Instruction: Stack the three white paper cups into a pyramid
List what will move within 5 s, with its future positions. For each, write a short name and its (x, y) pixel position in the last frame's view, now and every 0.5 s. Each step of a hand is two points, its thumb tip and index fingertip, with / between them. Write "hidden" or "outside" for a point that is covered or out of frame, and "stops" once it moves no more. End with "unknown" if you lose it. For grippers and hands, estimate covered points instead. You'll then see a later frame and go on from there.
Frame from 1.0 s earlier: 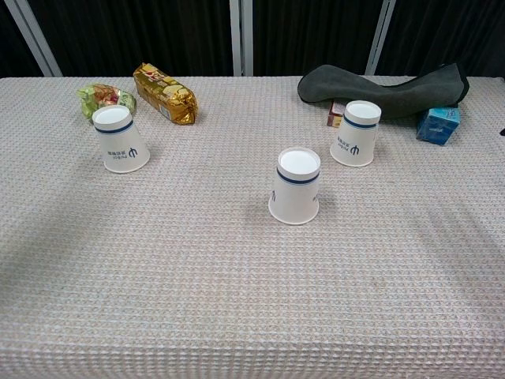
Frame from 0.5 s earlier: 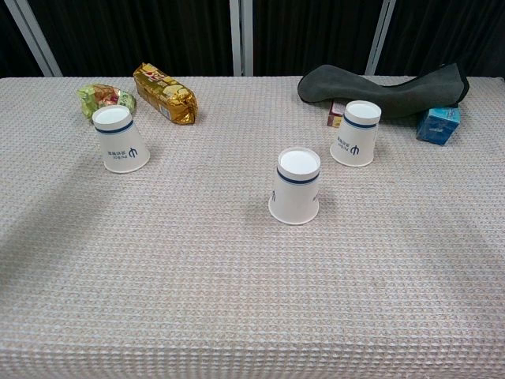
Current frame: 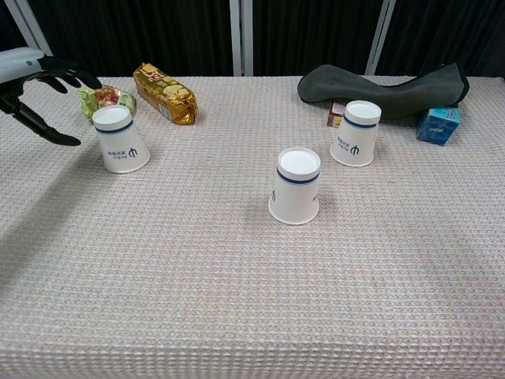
white paper cup with blue stripe: (121, 140) (121, 140) (140, 146) (190, 170) (229, 178) (241, 184) stops
left robot hand: (80, 143)/(101, 87) (105, 144)/(122, 105) (120, 146)/(135, 108) (169, 171)/(190, 130) (211, 178)/(229, 138) (224, 184)/(241, 145) (223, 189)/(243, 147) (223, 189)/(244, 147) (196, 180)/(228, 120) (70, 142)/(97, 73) (8, 140)/(30, 70)
right robot hand: outside outside outside outside outside outside outside outside outside (444, 125)/(403, 47) (387, 125)/(353, 75)

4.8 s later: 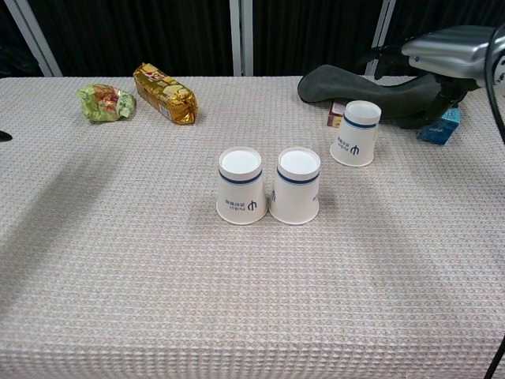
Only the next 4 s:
white paper cup with blue stripe: (356, 134) (354, 133) (347, 107) (326, 88) (284, 117) (274, 131) (269, 132) (265, 133) (264, 133)
left robot hand: (12, 137)/(36, 69) (3, 144)/(21, 72) outside outside outside outside outside outside outside
right robot hand: (398, 123)/(361, 61) (370, 129)/(341, 96) (367, 102)/(336, 67) (350, 84)/(313, 46) (308, 110)/(264, 77) (297, 124)/(253, 94) (292, 125)/(248, 95) (293, 116)/(241, 77) (301, 103)/(238, 49)

